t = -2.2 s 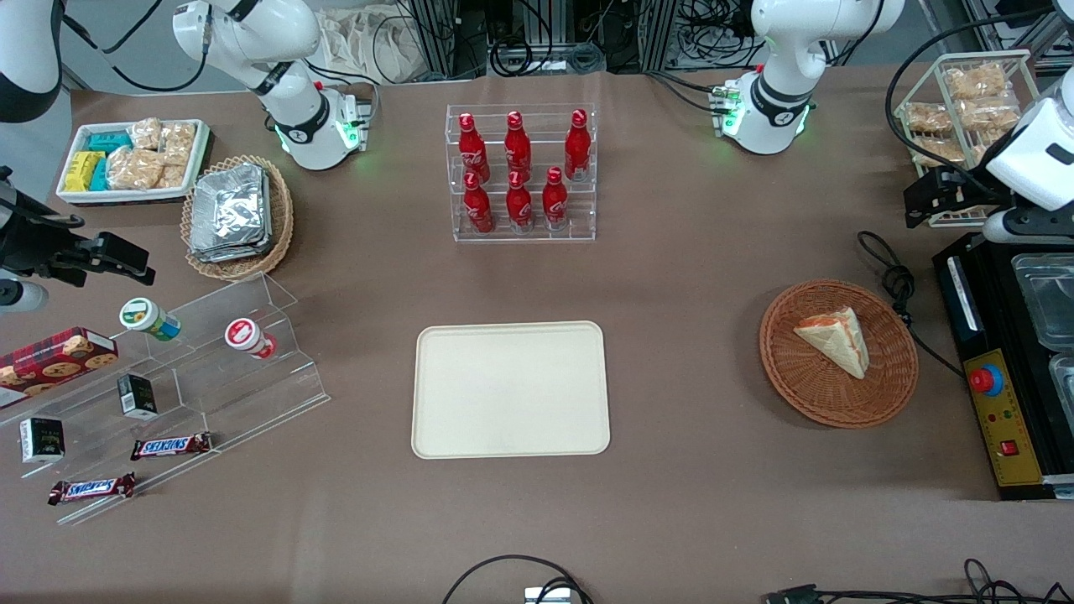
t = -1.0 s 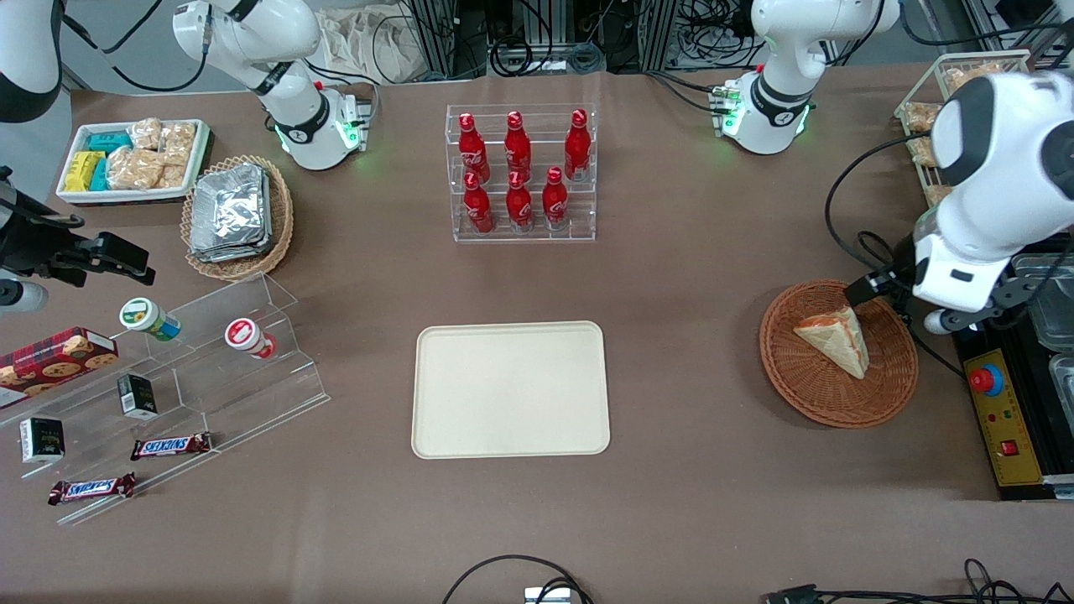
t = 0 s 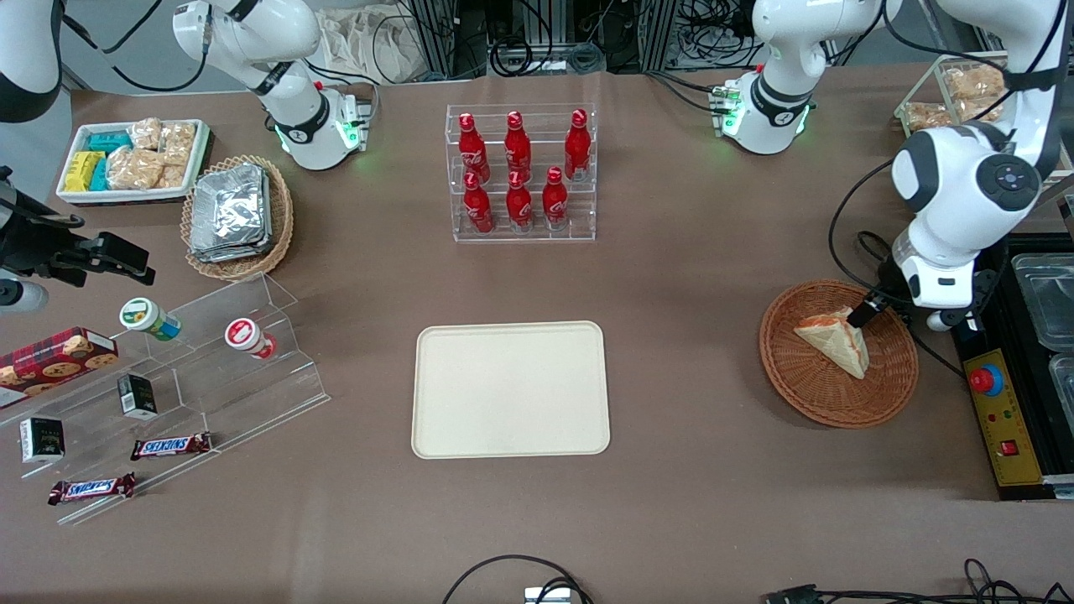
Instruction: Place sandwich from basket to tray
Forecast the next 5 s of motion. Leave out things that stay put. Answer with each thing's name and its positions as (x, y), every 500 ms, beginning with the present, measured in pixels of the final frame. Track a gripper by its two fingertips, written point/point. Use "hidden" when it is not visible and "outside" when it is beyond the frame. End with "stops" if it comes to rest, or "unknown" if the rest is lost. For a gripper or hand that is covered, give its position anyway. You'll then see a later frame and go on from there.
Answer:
triangular sandwich: (837, 341) (837, 341) (837, 341) (837, 341) (837, 342) (833, 345) (823, 341) (799, 341) (772, 342) (706, 361) (642, 377)
gripper: (853, 323)/(883, 293) (840, 331)/(866, 301) (834, 340)/(858, 309) (827, 345)/(850, 315) (829, 340)/(839, 327) (825, 337)/(835, 330) (821, 328)/(831, 325) (807, 320)/(819, 318) (771, 320)/(782, 319) (697, 341)/(708, 341) (637, 353)/(647, 352)

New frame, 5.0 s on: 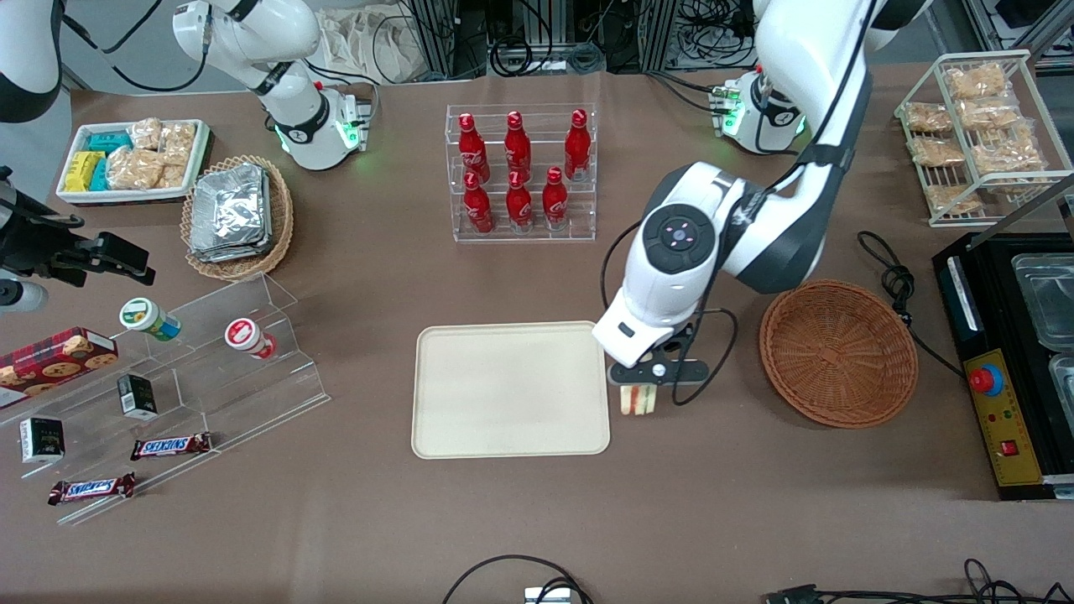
triangular sandwich: (638, 377) (605, 378) (573, 379) stops
gripper: (635, 354)/(645, 354) (591, 363)/(600, 363) (569, 365)/(577, 365) (563, 365)/(571, 365) (549, 364)/(582, 363) (547, 375)/(593, 370) (605, 390)/(656, 376) (704, 388)/(761, 365) (822, 369)/(887, 349) (857, 347)/(925, 328) (937, 304)/(1011, 291)

